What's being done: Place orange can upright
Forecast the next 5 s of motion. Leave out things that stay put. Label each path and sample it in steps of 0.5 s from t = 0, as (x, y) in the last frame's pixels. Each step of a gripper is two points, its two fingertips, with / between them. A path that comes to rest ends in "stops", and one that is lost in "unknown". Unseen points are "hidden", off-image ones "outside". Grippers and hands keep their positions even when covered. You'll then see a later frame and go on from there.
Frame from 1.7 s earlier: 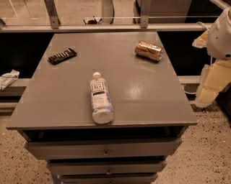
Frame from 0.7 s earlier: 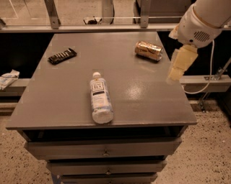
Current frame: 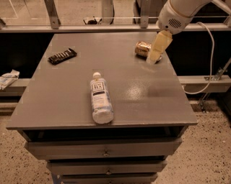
orange can: (149, 51) (149, 51) (149, 51) (149, 51) (149, 51) (149, 51) (148, 52) (148, 50) (146, 47) (142, 45) (139, 43)
robot gripper: (150, 63)/(157, 24) (140, 58)/(149, 23) (136, 56)/(147, 24) (135, 56)/(147, 27) (134, 56)/(147, 29) (135, 57)/(146, 33) (136, 57)/(143, 39) (137, 54)/(141, 41) (136, 50)/(139, 37) (132, 48)/(135, 35) (129, 45)/(131, 32)

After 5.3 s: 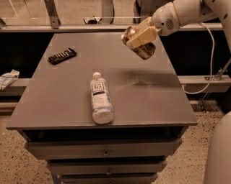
orange can: (139, 43) (133, 40) (123, 35) (120, 34) (122, 37) (125, 42) (128, 47) (133, 52) (139, 56) (142, 60) (144, 62)
robot gripper: (129, 45)/(131, 32) (124, 41)/(127, 28) (114, 35)/(119, 23) (112, 34)/(117, 22) (114, 37)/(119, 25) (118, 42)/(124, 30) (121, 47)/(128, 36) (127, 53)/(134, 40) (133, 57)/(139, 43) (137, 61)/(143, 47) (139, 64)/(145, 50)

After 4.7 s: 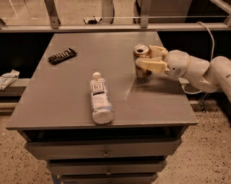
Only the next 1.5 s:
orange can: (143, 61) (145, 63) (147, 64) (150, 65)
robot gripper: (138, 63)/(144, 48) (139, 64)/(146, 50) (142, 70)/(150, 50) (145, 79)/(155, 49)

